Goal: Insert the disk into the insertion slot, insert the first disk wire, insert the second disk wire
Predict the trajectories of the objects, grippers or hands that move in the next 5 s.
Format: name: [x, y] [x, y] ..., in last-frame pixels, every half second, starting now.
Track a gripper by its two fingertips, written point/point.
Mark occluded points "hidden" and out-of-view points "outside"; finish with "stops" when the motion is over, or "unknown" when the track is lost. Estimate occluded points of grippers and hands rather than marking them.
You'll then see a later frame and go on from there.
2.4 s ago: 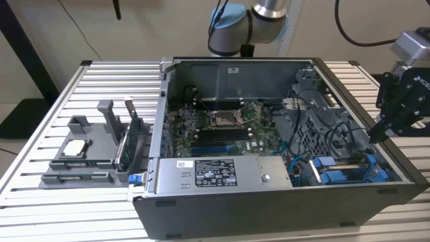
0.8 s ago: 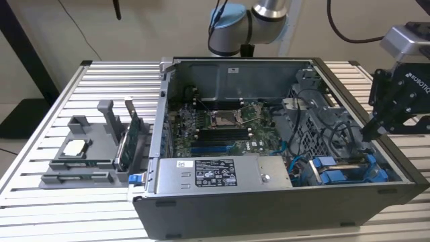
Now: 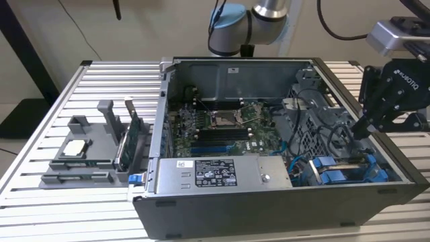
gripper: [357, 132]/[359, 135] [351, 131]/[353, 134] [347, 131]/[349, 134] [345, 132]/[346, 135] [345, 135]/[347, 138] [345, 138]/[347, 141] [345, 140]/[346, 143] [345, 141]/[346, 144] [344, 144]/[345, 147] stops

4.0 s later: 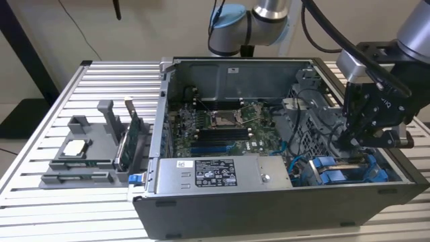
gripper: [344, 144]/[345, 147] [343, 145]/[345, 148] [346, 146]/[348, 148] [347, 147]/[348, 150] [347, 149]/[348, 152] [346, 150]/[348, 153] [347, 151]/[348, 153] [347, 151]/[348, 154] stops

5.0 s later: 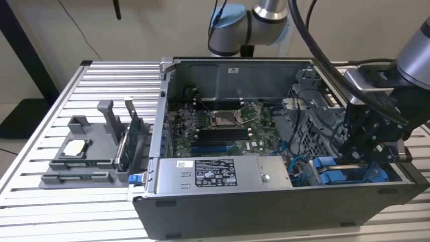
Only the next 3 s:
gripper: [345, 153]/[347, 157] [345, 150]/[349, 157] [346, 149]/[349, 156] [348, 146]/[351, 153] [350, 144]/[354, 150] [352, 141]/[356, 148] [353, 139]/[357, 145]

